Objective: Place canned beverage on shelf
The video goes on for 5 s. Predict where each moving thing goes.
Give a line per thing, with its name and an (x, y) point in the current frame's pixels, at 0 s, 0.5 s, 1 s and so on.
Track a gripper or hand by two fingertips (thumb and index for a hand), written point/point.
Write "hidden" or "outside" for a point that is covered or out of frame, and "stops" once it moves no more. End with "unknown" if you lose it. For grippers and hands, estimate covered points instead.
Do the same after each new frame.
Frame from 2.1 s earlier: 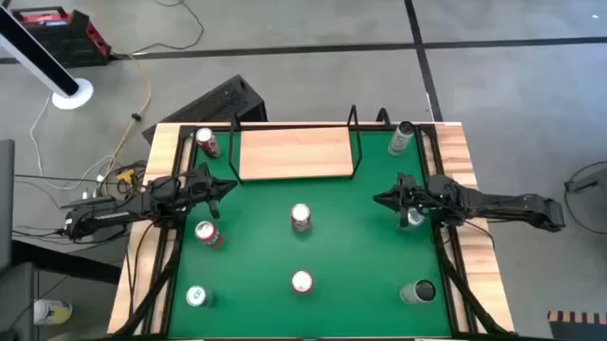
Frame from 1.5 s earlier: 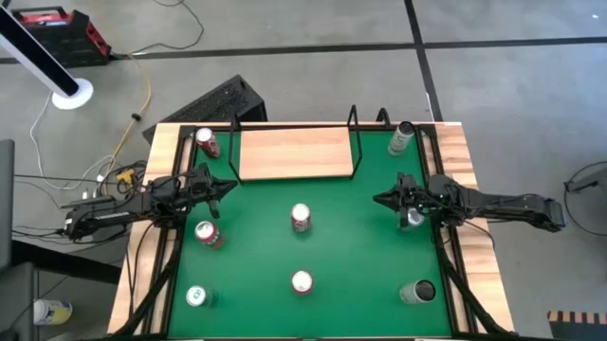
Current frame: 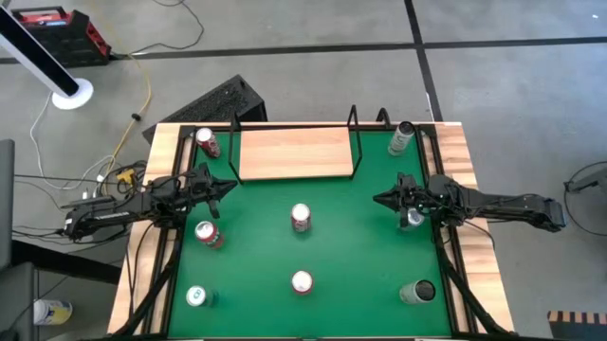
dark red soda can: (301, 218) (301, 218) (301, 218) (301, 218) (301, 218) (301, 218) (301, 218) (301, 218) (300, 216) (299, 205) (285, 160)
robot's left gripper: (237, 183)/(237, 183) (238, 184)/(238, 184) (237, 183)/(237, 183) (224, 168)/(224, 168) (238, 185)/(238, 185) (255, 198)/(255, 198) (287, 204)/(286, 212) (310, 201)/(307, 224) (310, 204)/(305, 226) (306, 198)/(301, 214) (285, 137)/(288, 155)
robot's right gripper: (373, 200)/(373, 199) (373, 200)/(373, 199) (374, 192)/(374, 190) (380, 159)/(380, 156) (339, 186)/(339, 184) (311, 213)/(311, 212) (327, 209)/(327, 208) (346, 201)/(346, 200) (344, 196)/(344, 195) (345, 192)/(345, 192) (345, 188)/(345, 188)

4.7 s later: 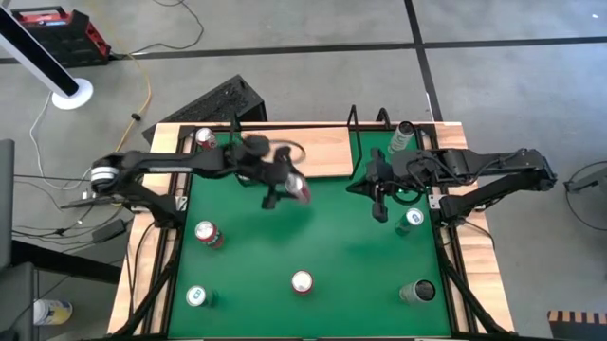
dark red soda can: (297, 188) (277, 142) (265, 124) (266, 129) (264, 133) (262, 136) stops
hand on the left: outside outside outside outside outside outside outside (225, 315)/(194, 325) (230, 330)/(200, 335) (226, 332)/(196, 335) (222, 334)/(192, 336)
robot's left gripper: (303, 175)/(299, 193) (277, 126)/(281, 143) (267, 110)/(271, 125) (270, 115)/(271, 129) (270, 119)/(270, 134) (269, 121)/(268, 137) (268, 122)/(268, 142) (277, 114)/(278, 136) (276, 132)/(276, 137) (270, 134)/(270, 134) (268, 132)/(268, 132)

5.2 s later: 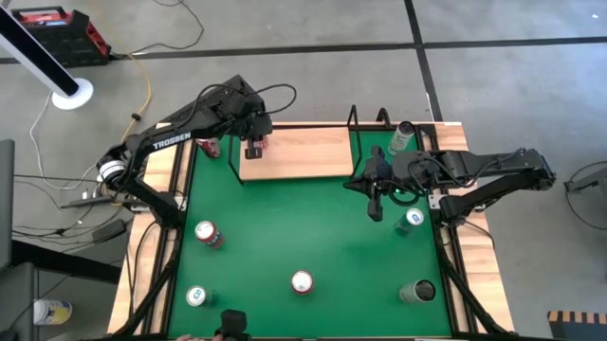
bright red soda can: (302, 283) (302, 283) (302, 283) (302, 283) (302, 283) (302, 283) (302, 283) (302, 283) hidden (300, 280) (296, 254)
robot's left gripper: (268, 131)/(268, 131) (271, 126)/(271, 126) (271, 153)/(271, 153) (268, 206)/(268, 206) (237, 235)/(237, 235) (224, 238)/(223, 240) (227, 224)/(220, 241) (220, 200)/(216, 218) stops
robot's right gripper: (343, 187)/(343, 186) (343, 187)/(343, 186) (338, 192)/(338, 191) (314, 224)/(313, 222) (281, 252)/(280, 248) (284, 285)/(284, 272) (303, 295)/(301, 269) (304, 294)/(298, 266) (301, 296)/(296, 269) (301, 291)/(299, 269) (293, 263)/(295, 241)

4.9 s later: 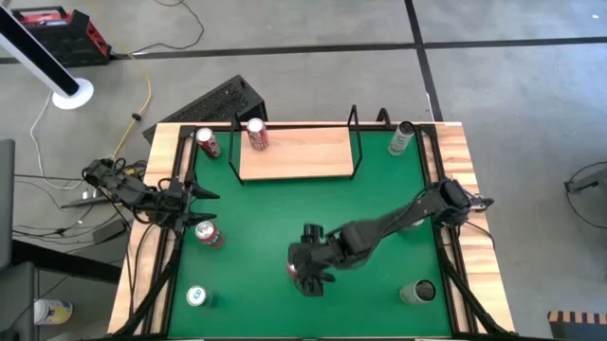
bright red soda can: (297, 269) (291, 196) (287, 146) (289, 134) (294, 139) stops
robot's left gripper: (219, 199)/(215, 216) (218, 187)/(218, 204) (212, 171)/(217, 184) stops
robot's right gripper: (294, 273)/(296, 252) (280, 197)/(283, 177) (287, 136)/(293, 118) (285, 134)/(292, 120) (290, 143)/(297, 128) (291, 141)/(298, 123) (312, 135)/(322, 122) (312, 138)/(312, 137) (305, 137)/(305, 137) stops

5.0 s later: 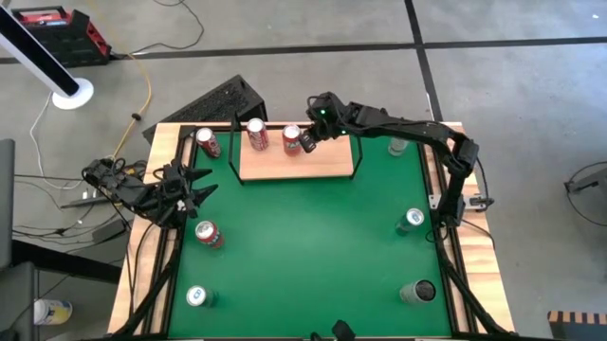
robot's left gripper: (212, 170)/(217, 185) (212, 171)/(217, 185) (213, 171)/(217, 186) (213, 171)/(217, 186) (213, 171)/(217, 186) (212, 171)/(217, 186) (212, 171)/(217, 185) (212, 170)/(217, 185) (214, 173)/(218, 188) (217, 181)/(218, 198) (217, 184)/(218, 202)
robot's right gripper: (305, 133)/(305, 133) (301, 138)/(301, 138) (299, 138)/(299, 138) (292, 151)/(292, 151) (290, 143)/(290, 143) (288, 143)/(289, 142) (284, 147)/(284, 147) (285, 141)/(286, 141) (289, 144)/(289, 144) (334, 151)/(334, 151) (372, 200)/(372, 199)

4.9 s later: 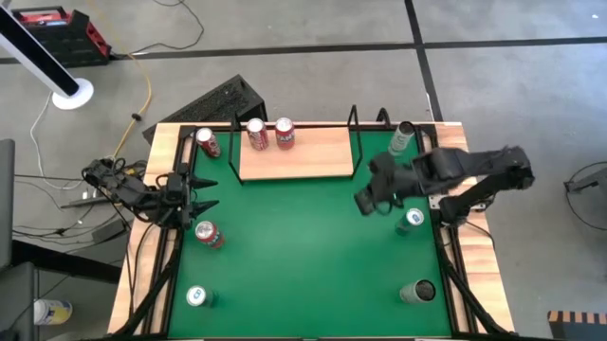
green soda can: (201, 296) (201, 296) (201, 296) (201, 296) (201, 296) (201, 296) (201, 296) (201, 296) (201, 295) (201, 295) (211, 275)
robot's left gripper: (217, 184)/(218, 202) (216, 178)/(219, 194) (228, 188)/(230, 207) (223, 239)/(213, 259) (199, 277)/(187, 296) (204, 288)/(192, 307) (207, 286)/(194, 305) (207, 285)/(191, 308) (208, 285)/(191, 307) (207, 288)/(193, 303) (209, 275)/(198, 289)
robot's right gripper: (363, 190)/(363, 190) (386, 208)/(389, 207) (386, 212)/(395, 206) (368, 204)/(375, 195) (354, 189)/(361, 179) stops

